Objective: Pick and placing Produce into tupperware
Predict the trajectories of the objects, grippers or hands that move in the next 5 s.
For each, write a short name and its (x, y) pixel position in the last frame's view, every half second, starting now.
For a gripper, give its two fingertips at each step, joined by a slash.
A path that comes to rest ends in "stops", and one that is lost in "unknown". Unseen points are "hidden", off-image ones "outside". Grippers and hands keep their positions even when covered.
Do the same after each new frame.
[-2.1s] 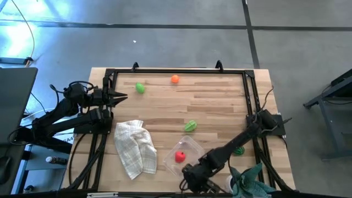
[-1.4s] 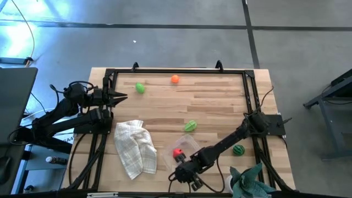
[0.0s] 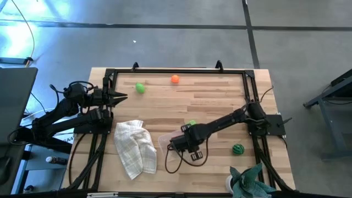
clear plastic container: (177, 144) (181, 149) (183, 151) stops
red toy apple: hidden (179, 147) (182, 152) (184, 155) stops
robot's right gripper: (190, 148)/(188, 144) (193, 162)/(192, 157) (193, 165)/(191, 160) (189, 155)/(187, 150) (174, 123)/(174, 118) (186, 105)/(188, 101) (188, 101)/(191, 97) (195, 103)/(199, 99) (229, 124)/(234, 124) (241, 143)/(248, 143) (235, 148)/(245, 148)

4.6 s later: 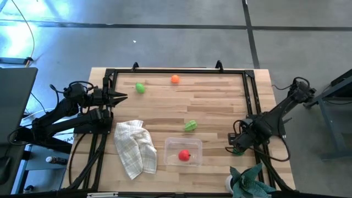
striped toy watermelon: (238, 150) (238, 150) (238, 150) (238, 150) (239, 153) (238, 155) (237, 157) stops
robot's right gripper: (240, 144)/(247, 144) (236, 149)/(246, 148) (238, 148)/(247, 147) (236, 147)/(245, 146) (235, 152)/(246, 150) (232, 155)/(243, 154) (231, 156)/(243, 156) (230, 158)/(241, 158) (229, 159)/(239, 159) (229, 159)/(239, 159) (227, 157)/(237, 157)

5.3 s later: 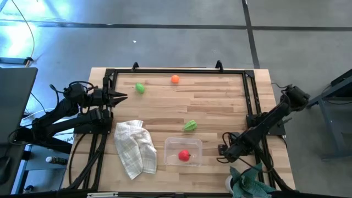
clear plastic container: (183, 151) (183, 151) (183, 151) (183, 151) (183, 151) (183, 151) (183, 151) (185, 158) (186, 153) (183, 144) (184, 145)
red toy apple: (184, 155) (184, 155) (184, 155) (184, 155) (184, 155) (184, 155) (184, 155) (193, 152) (193, 150) hidden hidden
robot's right gripper: (226, 155)/(235, 155) (213, 144)/(221, 144) (198, 133)/(204, 133) (189, 123)/(192, 120) (180, 137)/(184, 129) (178, 145)/(180, 136) (171, 153)/(173, 144) (173, 157)/(174, 147) (172, 147)/(175, 137) (174, 137)/(178, 128) (173, 141)/(176, 131)

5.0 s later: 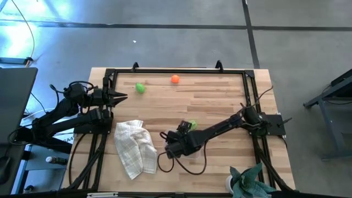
robot's right gripper: (173, 141)/(176, 131) (174, 158)/(175, 147) (172, 153)/(173, 143) (173, 151)/(174, 140) (172, 151)/(174, 141) (175, 145)/(177, 135) (176, 147)/(178, 138) (177, 151)/(179, 140) (182, 163)/(181, 152) (180, 159)/(180, 148) (180, 157)/(181, 147)

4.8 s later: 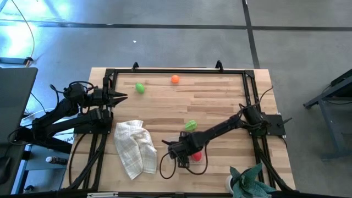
robot's right gripper: (179, 158)/(180, 147) (181, 156)/(183, 146) (181, 155)/(184, 145) (181, 154)/(183, 144) (178, 153)/(181, 143) (172, 152)/(176, 143) (168, 153)/(173, 144) stops

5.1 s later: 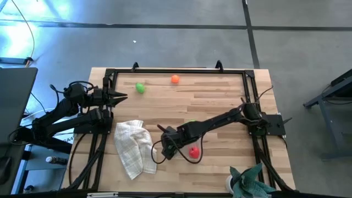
robot's right gripper: (166, 153)/(175, 142) (164, 146)/(174, 134) (164, 145)/(171, 132) (163, 139)/(170, 126) (160, 128)/(168, 118) (164, 105)/(172, 98) (169, 81)/(179, 79) (170, 85)/(179, 84) (169, 81)/(178, 82) stops

